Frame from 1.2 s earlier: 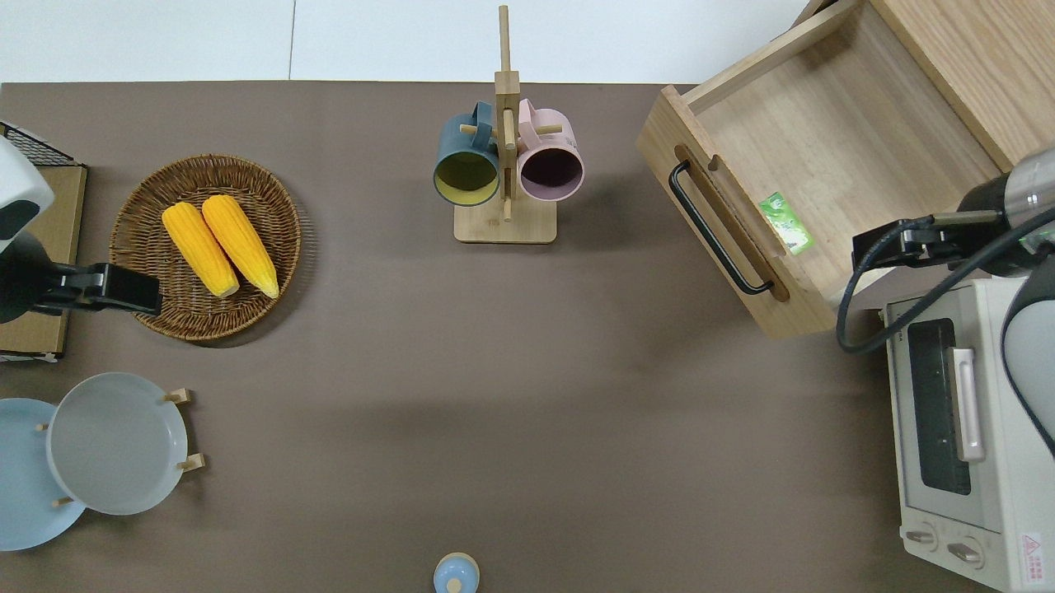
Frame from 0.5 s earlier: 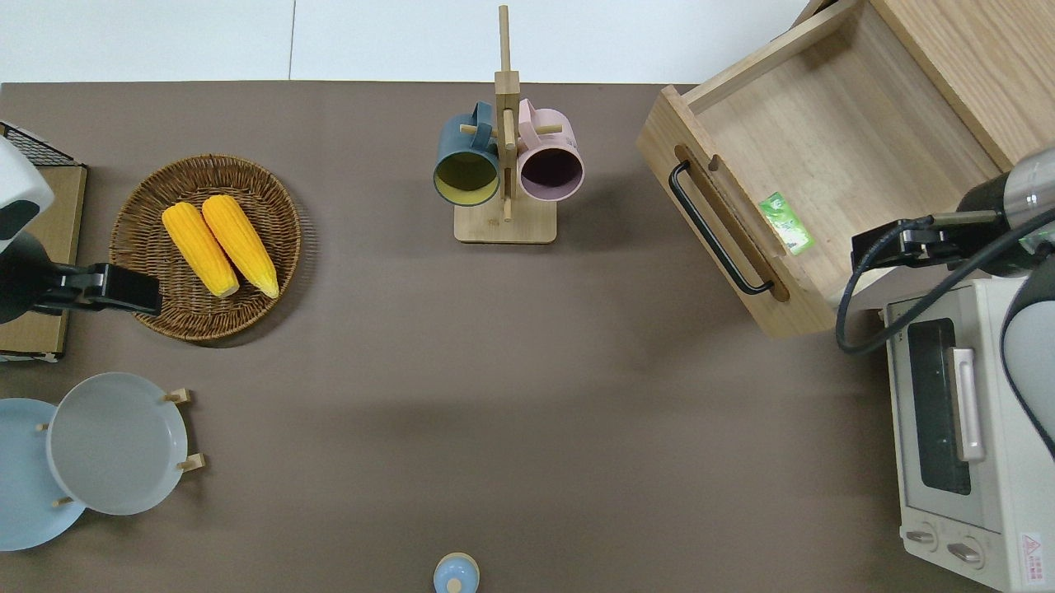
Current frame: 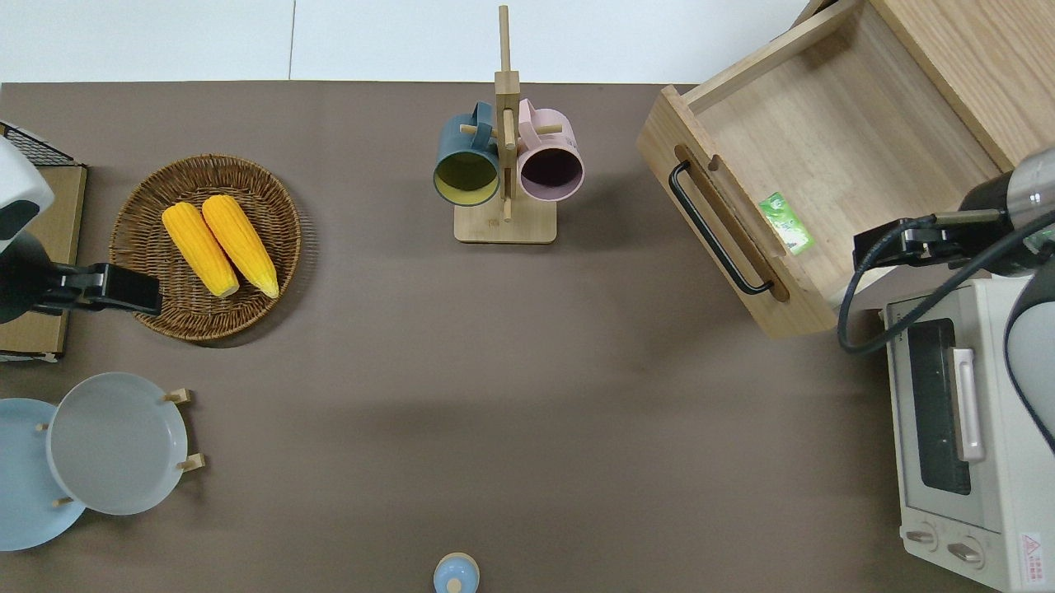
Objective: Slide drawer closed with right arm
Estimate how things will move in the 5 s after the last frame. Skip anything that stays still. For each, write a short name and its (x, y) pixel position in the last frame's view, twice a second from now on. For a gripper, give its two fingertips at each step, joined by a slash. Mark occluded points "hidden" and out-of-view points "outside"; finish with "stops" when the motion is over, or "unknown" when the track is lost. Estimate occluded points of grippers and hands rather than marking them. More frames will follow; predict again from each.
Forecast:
wooden drawer with black handle: (811, 175) (811, 175) (811, 175) (811, 175) (811, 175) (811, 175) (811, 175) (823, 168) (843, 156) (876, 135) (924, 107)
robot's right gripper: (939, 262)/(878, 266) (913, 271)/(913, 271) (916, 275)/(915, 275) (822, 292)/(821, 292) (752, 302)/(752, 302) (721, 285)/(720, 284) (690, 284)/(689, 283) (706, 276)/(705, 276) (726, 236)/(726, 236) (770, 214)/(769, 214) (820, 194)/(820, 194)

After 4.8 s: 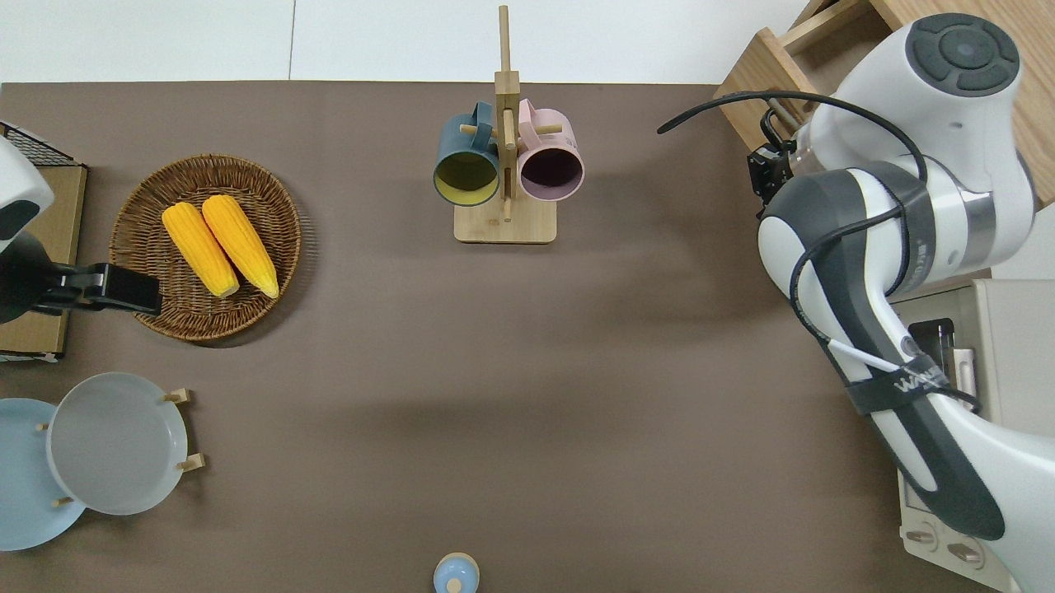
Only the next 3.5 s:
wooden drawer with black handle: (905, 119) (953, 91) (965, 83) (974, 77) stops
robot's right gripper: (796, 202)/(795, 201) (842, 180)/(841, 179) (851, 173)/(851, 173) (822, 171)/(822, 170) (765, 207)/(765, 207) (743, 248)/(742, 248) (757, 293)/(756, 293) (796, 298)/(794, 298)

